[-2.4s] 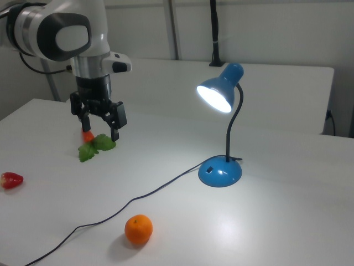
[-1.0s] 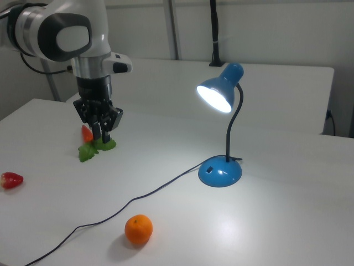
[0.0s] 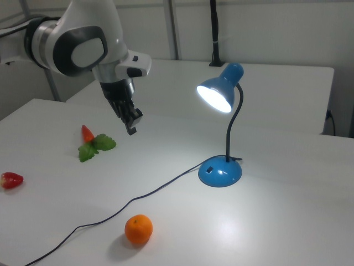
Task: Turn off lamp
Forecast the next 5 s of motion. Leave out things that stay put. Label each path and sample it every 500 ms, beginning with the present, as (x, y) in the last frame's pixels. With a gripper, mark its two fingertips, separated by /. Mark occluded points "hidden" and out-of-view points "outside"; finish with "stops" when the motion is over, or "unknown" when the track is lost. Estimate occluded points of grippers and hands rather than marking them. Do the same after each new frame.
gripper: (133, 134)/(133, 134) (150, 142)/(149, 141) (163, 151)/(163, 151) (175, 154)/(175, 154) (182, 157)/(181, 157) (203, 159)/(203, 159) (212, 163)/(212, 162) (211, 166)/(211, 166) (209, 169)/(209, 169) (211, 167)/(211, 167) (212, 169)/(212, 169)

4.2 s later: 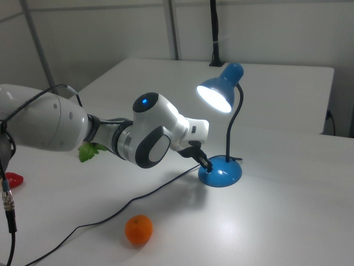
gripper: (210, 168)/(210, 168) (212, 167)/(211, 167) (212, 169)/(212, 169) (212, 169)/(212, 169) (212, 169)/(212, 169) (212, 169)/(212, 169) (212, 169)/(212, 169) (207, 176)/(207, 176) (206, 178)/(206, 178) (190, 173)/(188, 172) (162, 164)/(147, 154)

